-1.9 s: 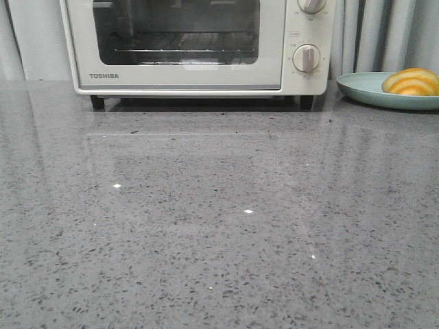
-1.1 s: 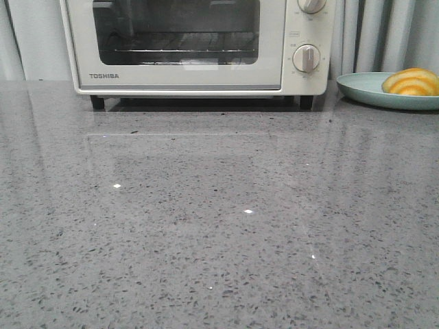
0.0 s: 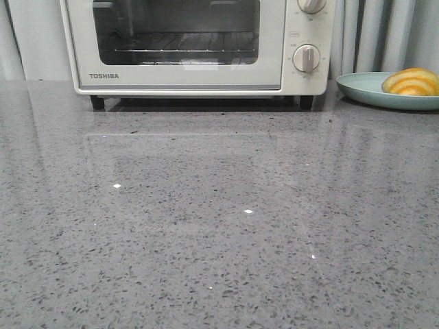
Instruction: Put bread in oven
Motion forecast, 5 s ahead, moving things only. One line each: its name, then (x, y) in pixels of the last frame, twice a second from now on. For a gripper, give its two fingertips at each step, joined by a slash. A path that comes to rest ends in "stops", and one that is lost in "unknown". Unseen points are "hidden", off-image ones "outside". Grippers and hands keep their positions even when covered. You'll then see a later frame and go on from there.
toaster oven door with glass window: (177, 43) (177, 43) (177, 43) (177, 43) (177, 43) (177, 43) (177, 43) (177, 43) (174, 43) (162, 88) (165, 103)
left gripper: outside outside outside outside outside outside outside outside outside (108, 104)/(102, 100) (93, 81)/(85, 80)

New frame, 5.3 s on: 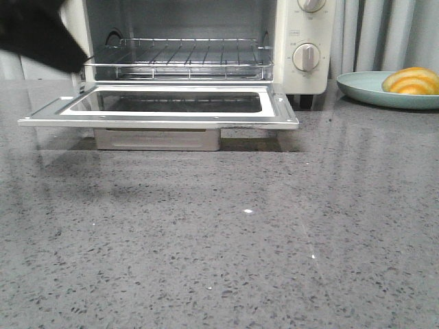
golden croissant bread: (412, 83) (412, 83) (412, 83) (412, 83) (412, 76) (412, 62) hidden (166, 33) (174, 34) (183, 35) (189, 38)
right gripper: outside outside (427, 40)/(436, 31) (413, 69)/(426, 63) (409, 79)/(421, 74) (417, 63)/(423, 58) outside (176, 36)/(183, 27) (183, 36)/(191, 29) (182, 38)/(213, 34) (171, 8)/(210, 14)

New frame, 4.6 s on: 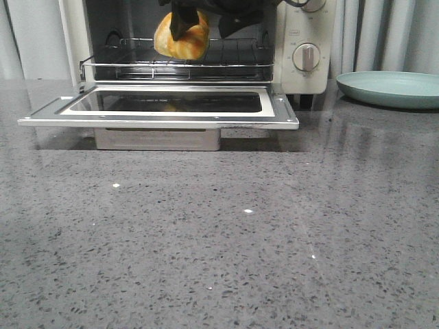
golden croissant bread: (182, 35) (191, 38) stops
right gripper: (175, 39)/(223, 36) (170, 0)/(206, 9) outside outside outside outside outside outside outside outside outside

